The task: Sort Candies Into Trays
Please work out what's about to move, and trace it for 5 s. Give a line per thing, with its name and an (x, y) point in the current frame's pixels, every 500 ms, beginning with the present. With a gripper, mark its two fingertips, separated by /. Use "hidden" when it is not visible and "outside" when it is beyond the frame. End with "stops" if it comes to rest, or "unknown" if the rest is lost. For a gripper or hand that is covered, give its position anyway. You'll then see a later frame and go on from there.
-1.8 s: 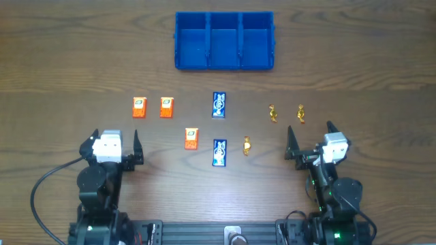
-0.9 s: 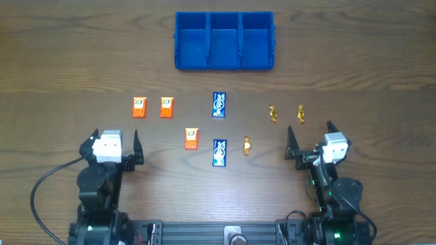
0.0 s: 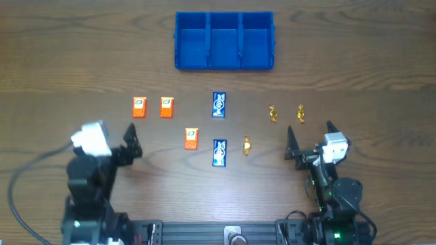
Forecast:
orange Tic Tac box: (139, 108) (139, 108) (139, 108) (139, 108) (139, 108) (139, 108) (138, 105) (138, 103) hidden (192, 37) (192, 50)
robot's left gripper: (102, 123)/(136, 121) (113, 81)/(146, 83) (134, 98)/(163, 102) (128, 98)/(157, 101) (133, 99)/(154, 101) (138, 99)/(149, 100) (139, 98)/(149, 99) (144, 53)/(157, 54) (190, 9)/(202, 10) (190, 20)/(201, 21) (180, 16)/(206, 18)

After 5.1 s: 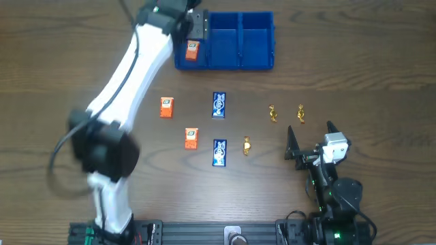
orange Tic Tac box: (166, 108) (166, 108) hidden (166, 108) hidden hidden hidden hidden (200, 53) stops
robot's left gripper: (180, 15)/(207, 17) (171, 94)/(196, 95) (165, 103)/(188, 102) (164, 102)/(186, 103) (165, 103)/(182, 104) (169, 104)/(179, 104) (170, 25)/(183, 26) (191, 28)/(202, 29) (183, 24)/(208, 25) (181, 103)/(207, 105) (190, 128)/(213, 130)

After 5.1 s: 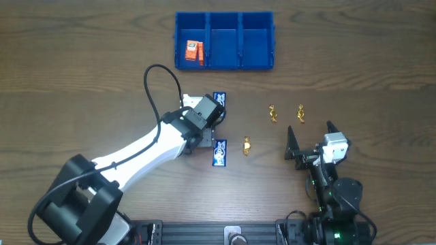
robot's left gripper: (190, 130)/(213, 131) (187, 138)/(210, 138) (187, 134)/(209, 134) (191, 135)/(206, 135) (193, 134)/(204, 134) (179, 84)/(190, 83) (179, 18)/(190, 17) (188, 28)/(199, 28) (175, 16)/(197, 15) outside (72, 101)/(119, 105)

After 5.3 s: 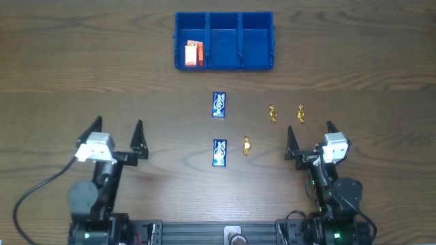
blue Eclipse gum pack: (219, 152) (219, 152) (219, 152) (219, 152) (219, 152) (219, 152) (219, 152) (219, 152) (219, 152) (219, 151) (218, 120)
robot's left gripper: (106, 113)/(144, 120) (112, 121)/(148, 127) stops
robot's right gripper: (291, 127)/(327, 122) (291, 127)/(327, 122) (291, 127)/(327, 122) (289, 126)/(325, 119) (285, 105)/(319, 103) (236, 107)/(268, 101) (208, 148)/(240, 143) (205, 156)/(236, 152) (209, 154)/(234, 152) (217, 151)/(223, 151) (215, 116)/(223, 116)

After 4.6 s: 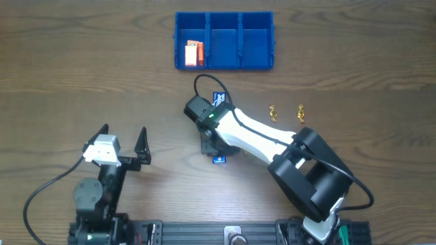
blue Eclipse gum pack: (219, 150) (218, 105) (220, 44) (223, 43) hidden hidden (228, 51) (225, 52) hidden hidden hidden
robot's right gripper: (217, 150)/(223, 150) (212, 84)/(221, 84) (217, 28)/(226, 27) (215, 33)/(231, 32) (213, 50)/(244, 48) (201, 95)/(232, 93) (203, 107)/(232, 106) (214, 106)/(225, 106) (216, 98)/(226, 98) (226, 13)/(238, 12) (217, 33)/(228, 32)

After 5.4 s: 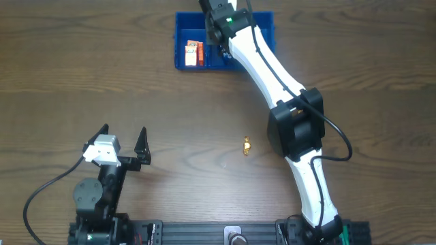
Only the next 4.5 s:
blue Eclipse gum pack: (226, 42) (230, 48) stops
robot's right gripper: (218, 31)/(233, 31) (215, 41)/(248, 38) (231, 98)/(265, 94) (230, 141)/(259, 139) (232, 146)/(258, 146) (241, 146)/(256, 146) (246, 146)/(250, 146) (247, 108)/(253, 108) (259, 20)/(265, 20) (257, 34)/(262, 34)

